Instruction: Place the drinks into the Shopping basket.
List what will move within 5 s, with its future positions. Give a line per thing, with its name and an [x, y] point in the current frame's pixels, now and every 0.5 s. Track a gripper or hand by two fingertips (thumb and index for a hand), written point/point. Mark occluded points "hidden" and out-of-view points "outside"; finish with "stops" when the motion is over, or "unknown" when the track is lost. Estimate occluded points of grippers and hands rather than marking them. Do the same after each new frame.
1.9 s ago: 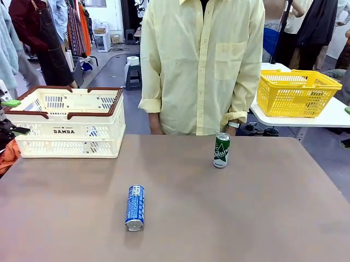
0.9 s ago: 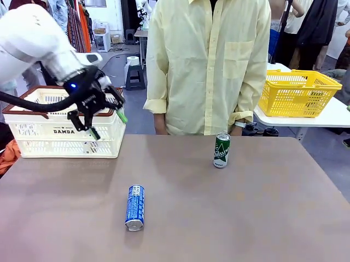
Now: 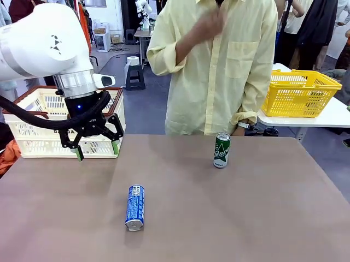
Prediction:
blue drink can: [135, 208] [135, 208] [135, 208] [135, 208] [135, 208] [136, 208] [133, 202] [115, 183] [106, 176] [79, 141] [56, 103]
left gripper: [81, 160]/[116, 153] [95, 180]/[129, 174] [109, 200]/[142, 195] [117, 206]/[148, 202] [122, 205]/[150, 203] [126, 205]/[147, 204] [124, 199]/[144, 197] [106, 179]/[129, 179] [97, 170]/[121, 171] [72, 137]/[94, 137] [53, 100]/[72, 99]
hand on the left: [218, 8]/[226, 10] [204, 4]/[212, 6] [189, 1]/[197, 3] [170, 52]/[177, 62] [156, 138]/[152, 146] [158, 139]/[154, 146] stops
hand on the right: [229, 146]/[233, 154] [223, 145]/[227, 153] [217, 143]/[221, 152] [215, 143]/[219, 151] [216, 143]/[220, 151] [218, 144]/[221, 152] stops

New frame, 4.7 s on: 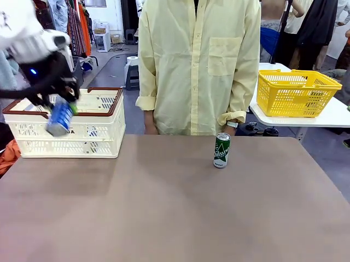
blue drink can: [60, 117] [52, 93] [57, 91] [62, 93] [67, 101] [70, 109] [72, 112] hidden hidden hidden hidden
left gripper: [54, 114]/[75, 113] [53, 91]/[70, 90] [56, 91]/[72, 90] [61, 93]/[75, 92] [65, 101]/[79, 99] [67, 109]/[80, 108] [66, 114]/[82, 112] [62, 115]/[83, 112] [57, 107]/[81, 104] [39, 90]/[62, 82] [24, 100]/[33, 81]

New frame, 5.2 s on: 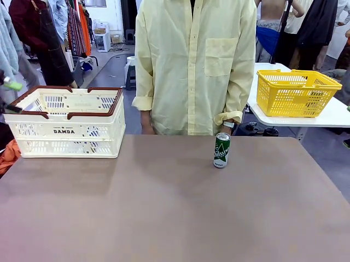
left gripper: [21, 111]/[21, 87] [22, 115]/[21, 92] [22, 118]/[21, 96] [22, 119]/[21, 97] [22, 119]/[21, 97] [62, 110]/[76, 98] [101, 101]/[131, 99] [120, 118]/[150, 120] [140, 126]/[172, 126] [175, 132]/[206, 130] [198, 132]/[227, 130]
hand on the left: [155, 139]/[151, 146] [156, 139]/[152, 147] [156, 139]/[152, 147] [157, 139]/[153, 147] [157, 139]/[153, 147] [157, 139]/[153, 147] [157, 139]/[153, 146] [160, 140]/[155, 147] stops
hand on the right: [217, 144]/[221, 152] [218, 144]/[221, 152] [218, 144]/[222, 152] [218, 144]/[222, 152] [218, 144]/[222, 152] [218, 144]/[222, 152] [218, 144]/[221, 152] [240, 109]/[238, 118] [285, 88]/[287, 95] [306, 96]/[314, 99] [311, 85]/[318, 88]

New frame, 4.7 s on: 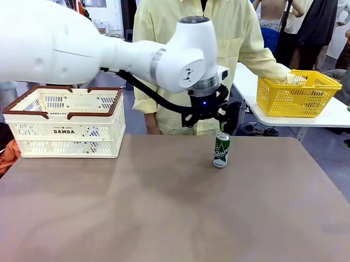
green soda can: [221, 150] [221, 150] [221, 150] [221, 150] [224, 146] [223, 135] [196, 131] [160, 147] [140, 162] [120, 177] [99, 192]
green soda can: hidden [321, 71] [315, 44] [287, 18] [244, 22] [210, 39] [200, 52] hidden hidden hidden hidden
left gripper: [191, 133]/[222, 130] [203, 132]/[231, 130] [207, 138]/[233, 137] [210, 144]/[231, 143] [215, 141]/[233, 140] [213, 128]/[233, 129] [187, 121]/[210, 125] [150, 137]/[174, 141] [128, 153]/[153, 155] [107, 169]/[132, 168] [85, 184]/[111, 182]
hand on the left: [162, 140]/[158, 147] [162, 140]/[157, 147] [161, 140]/[156, 147] [161, 140]/[156, 147] [161, 140]/[156, 147] [160, 140]/[155, 147] [158, 139]/[154, 147] [157, 138]/[153, 145] [156, 137]/[153, 143] [156, 135]/[153, 140] [155, 134]/[153, 137]
hand on the right: [307, 99]/[315, 101] [314, 75]/[320, 80] [314, 40]/[321, 44] [285, 13]/[299, 12] [238, 17]/[253, 13] [206, 36]/[210, 35] [196, 48]/[189, 54] [188, 65]/[182, 72] [186, 100]/[181, 109] [184, 136]/[179, 145] [182, 171]/[178, 182]

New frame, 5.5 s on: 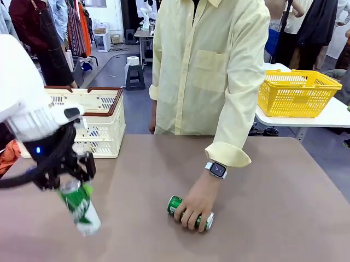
green soda can: [79, 207] [66, 118] [66, 80] [65, 81] [78, 87] [87, 102] [96, 117] [99, 126] [100, 130] stops
left gripper: [64, 200]/[90, 195] [51, 111]/[74, 106] [52, 75]/[72, 70] [52, 76]/[72, 71] [66, 83]/[84, 78] [77, 97]/[94, 93] [87, 111]/[104, 109] [86, 114]/[107, 113] [76, 109]/[99, 105] [56, 95]/[77, 83] [35, 95]/[49, 75]
hand on the left: [154, 133]/[153, 135] [155, 133]/[154, 136] [155, 133]/[154, 136] [155, 133]/[154, 136] [155, 133]/[154, 136] [154, 135]/[151, 141] [152, 138]/[148, 145] [146, 139]/[142, 147] [142, 140]/[138, 147] stops
hand on the right: [180, 206]/[177, 219] [178, 208]/[172, 226] [176, 209]/[169, 227] [176, 207]/[168, 226] [168, 207]/[175, 218] [187, 176]/[193, 186] [206, 144]/[211, 153] [208, 141]/[211, 150] [206, 143]/[209, 151] stops

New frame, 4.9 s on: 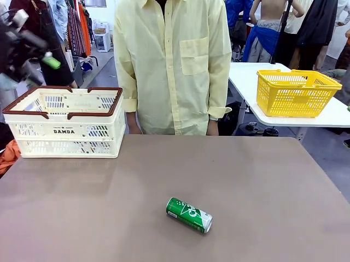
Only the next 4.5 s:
left gripper: [40, 84]/[59, 66] [21, 130]/[18, 102] [21, 137]/[17, 109] [20, 138]/[16, 109] [26, 135]/[25, 108] [59, 142]/[74, 124] [111, 168]/[143, 165] [134, 182]/[166, 182] [141, 178]/[170, 182] [168, 181]/[181, 198]
hand on the left: [143, 140]/[138, 147] [147, 140]/[142, 148] [155, 140]/[150, 147] [160, 140]/[155, 148] [161, 140]/[156, 148] [161, 140]/[156, 148] [161, 140]/[156, 148] [161, 140]/[156, 148] outside outside
hand on the right: [206, 141]/[209, 150] [205, 141]/[208, 150] [213, 143]/[217, 152] [221, 145]/[224, 153] stops

